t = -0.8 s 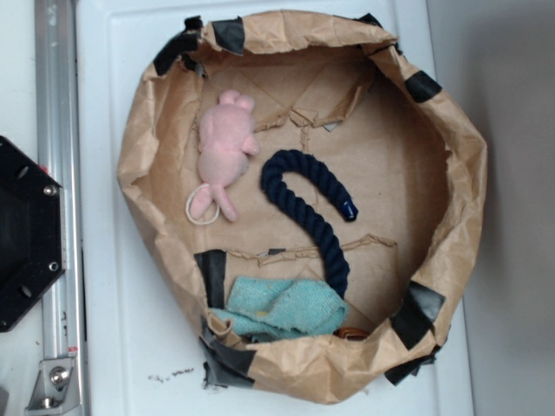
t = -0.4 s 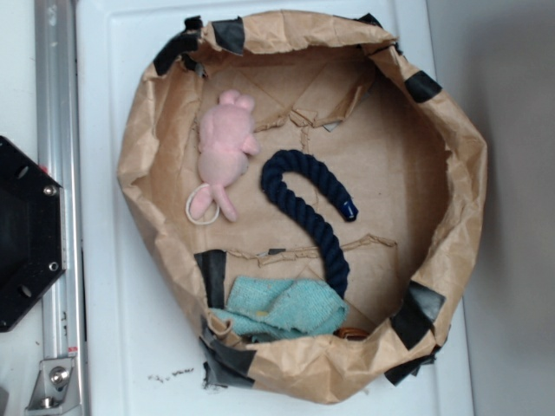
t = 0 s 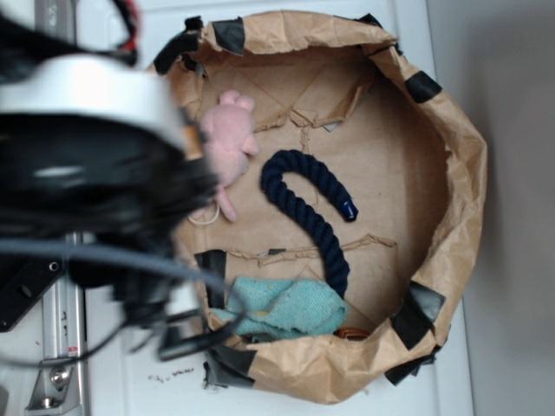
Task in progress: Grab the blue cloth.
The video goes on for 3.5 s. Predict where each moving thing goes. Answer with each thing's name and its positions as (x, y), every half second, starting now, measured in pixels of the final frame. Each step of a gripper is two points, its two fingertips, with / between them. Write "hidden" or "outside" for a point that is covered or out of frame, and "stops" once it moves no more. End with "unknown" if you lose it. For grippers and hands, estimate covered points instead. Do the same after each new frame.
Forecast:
light blue cloth: (281, 308) (281, 308) (280, 310) (278, 314) (276, 312) (275, 308) (275, 276) (277, 203)
robot's right gripper: (139, 166)/(168, 283) (239, 173)/(276, 260) (268, 225)/(300, 303) (256, 279)/(281, 358) (250, 316)/(269, 393) (246, 327)/(256, 376) (248, 326)/(252, 353) (232, 222)/(237, 248)

